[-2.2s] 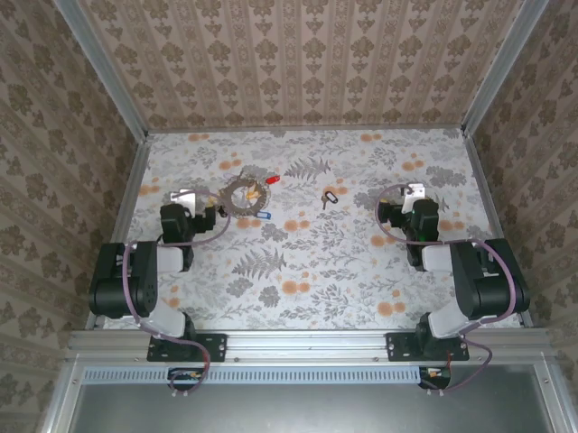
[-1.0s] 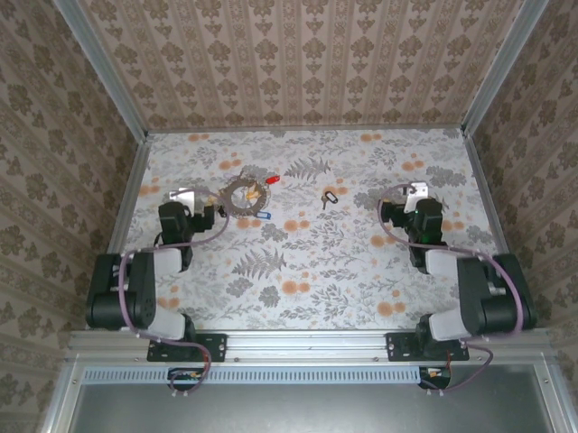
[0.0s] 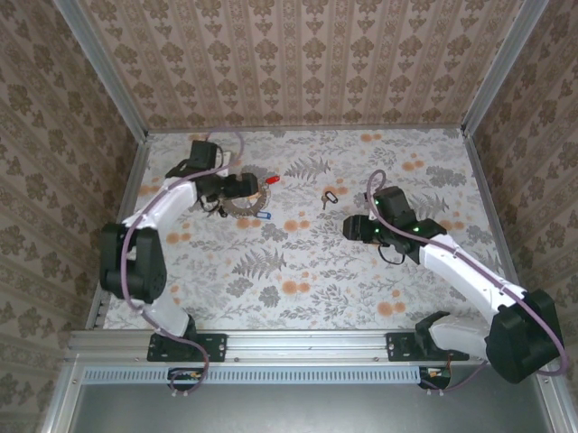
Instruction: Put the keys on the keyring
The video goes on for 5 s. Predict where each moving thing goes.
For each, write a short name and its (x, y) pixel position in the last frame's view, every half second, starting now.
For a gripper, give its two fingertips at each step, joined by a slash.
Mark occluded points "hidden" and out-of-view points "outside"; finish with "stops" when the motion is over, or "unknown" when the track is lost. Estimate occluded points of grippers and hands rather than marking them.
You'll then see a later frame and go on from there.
metal keyring disc with tagged keys: (245, 197) (252, 209) (259, 221) (262, 232) (263, 240) stops
key with black tag: (329, 198) (329, 198) (329, 198) (329, 198) (329, 198) (332, 210) (356, 249) (363, 260) stops
robot's left gripper: (226, 193)/(253, 188) (256, 208)/(281, 205) (265, 217)/(290, 218) (270, 260)/(295, 266) (239, 222)/(268, 234) (228, 225)/(257, 233) (229, 226)/(258, 234) (231, 227)/(260, 236) (238, 226)/(265, 239) (246, 233)/(270, 240) (238, 226)/(259, 225)
robot's right gripper: (347, 227)/(363, 229) (349, 227)/(366, 228) (351, 225)/(371, 226) (334, 209)/(345, 211) (321, 188)/(335, 190) (328, 200)/(335, 200) (353, 242)/(362, 242) (357, 251)/(371, 252) (368, 256)/(376, 265) (325, 242)/(332, 246) (288, 241)/(295, 239)

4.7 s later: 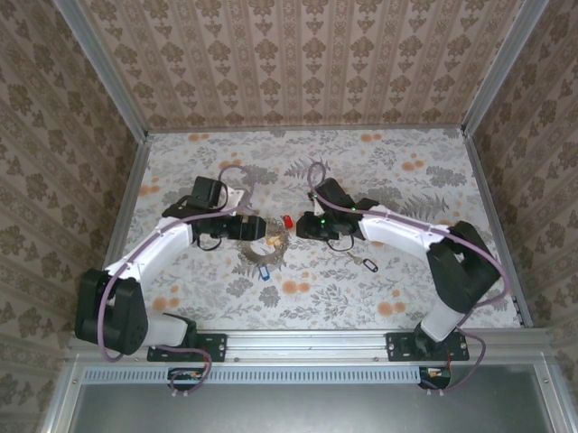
metal keyring disc with tagged keys: (264, 242) (264, 242) (264, 242) (264, 242) (263, 243) (270, 253) (276, 257) stops
robot's left gripper: (242, 229)/(264, 231) (233, 229)/(255, 225) (220, 227)/(243, 220) (220, 228)/(243, 221) (220, 228)/(243, 221) (221, 229)/(245, 222) (227, 228)/(251, 224) (228, 223)/(252, 222) (231, 223)/(255, 224) (229, 222)/(252, 220) (232, 226)/(253, 223)
robot's right gripper: (299, 232)/(306, 233) (279, 246)/(286, 242) (280, 261)/(285, 257) (279, 261)/(283, 258) (279, 261)/(280, 260) (291, 269)/(292, 269) (307, 260)/(314, 256) (361, 247)/(368, 248) (364, 259)/(371, 263) (308, 270)/(314, 269) (297, 271)/(304, 271)

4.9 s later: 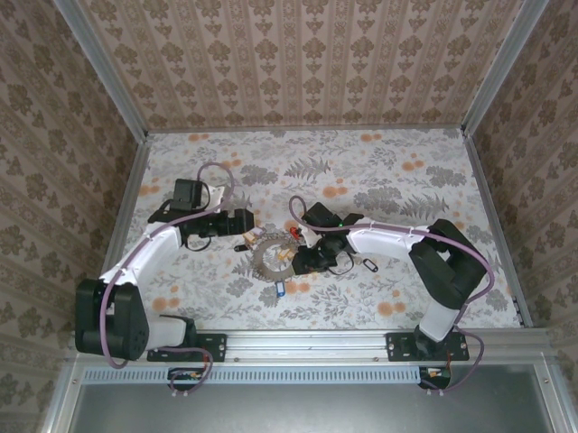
metal keyring disc with tagged keys: (276, 257) (276, 257) (276, 257) (273, 256) (276, 252) (302, 271) (284, 260) (287, 266) (289, 273) (285, 264) (287, 272)
robot's left gripper: (231, 226)/(254, 223) (232, 226)/(253, 223) (232, 226)/(253, 223) (232, 226)/(253, 223) (248, 219)/(263, 221) (274, 223)/(277, 239) (280, 232)/(282, 245) (282, 242)/(282, 250) (284, 246)/(284, 247) (283, 249)/(283, 249) (285, 254)/(285, 255)
robot's right gripper: (296, 273)/(303, 272) (300, 274)/(306, 273) (301, 271)/(306, 270) (295, 270)/(297, 270) (294, 259)/(294, 259) (298, 245)/(298, 245) (292, 245)/(292, 245) (288, 245)/(288, 245) (287, 246)/(287, 246) (297, 259)/(297, 247) (293, 259)/(293, 250)

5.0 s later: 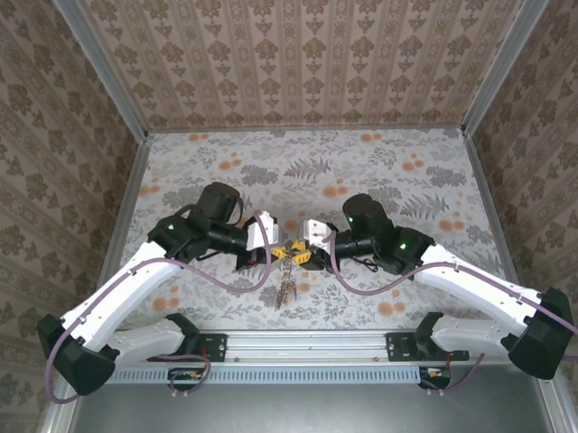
robot's left gripper: (285, 254)/(285, 255) (285, 252)/(285, 254) (277, 241)/(278, 250) (281, 243)/(281, 248) (281, 247)/(281, 248) (279, 250)/(279, 250) stops
robot's right gripper: (293, 259)/(293, 250) (289, 255)/(289, 255) (285, 249)/(285, 249) (285, 249)/(285, 248) (285, 251)/(285, 248) (289, 253)/(290, 242) (286, 257)/(286, 252) (288, 252)/(288, 252) (284, 251)/(284, 251) (288, 254)/(288, 243) (290, 257)/(291, 242)

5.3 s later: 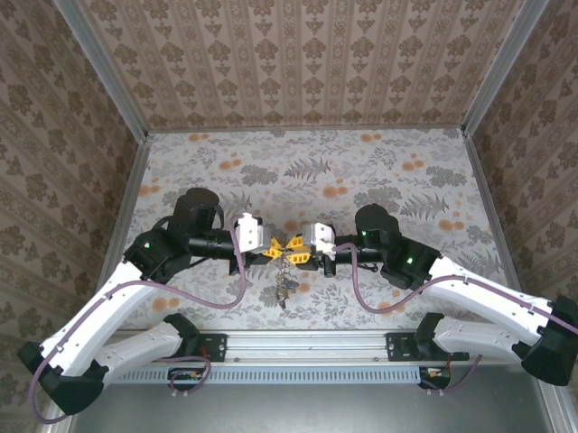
robot's right gripper: (286, 257)/(287, 249) (286, 253)/(286, 253) (285, 251)/(285, 251) (299, 251)/(304, 236) (369, 236)/(382, 238) (363, 257)/(373, 265) (365, 260)/(367, 264) (362, 253)/(365, 259) (359, 252)/(363, 260) (355, 242)/(364, 244) (360, 249)/(370, 243)

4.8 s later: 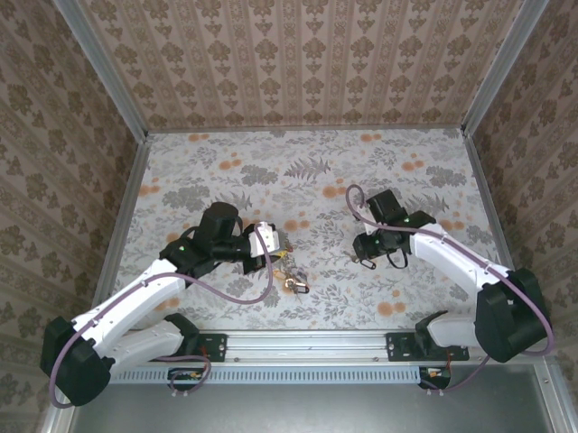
key with black tag: (362, 261) (362, 261) (362, 261) (354, 259) (330, 254) (303, 256) (294, 249) (292, 246) stops
robot's left gripper: (285, 251)/(285, 251) (285, 251)/(285, 252) (285, 251)/(285, 252) (285, 251)/(285, 252) (283, 251)/(283, 251) (282, 247)/(283, 248) (284, 245)/(284, 245) (284, 245)/(284, 245) (284, 243)/(284, 244) (284, 242)/(284, 243) (287, 239)/(287, 240)
robot's right gripper: (359, 250)/(367, 247) (361, 257)/(369, 252) (360, 261)/(366, 257) (355, 256)/(355, 256) (323, 249)/(323, 249) (296, 252)/(296, 252) (289, 248)/(289, 248) (288, 242)/(288, 242) (291, 239)/(291, 239) (293, 236)/(293, 236) (295, 233)/(296, 233)

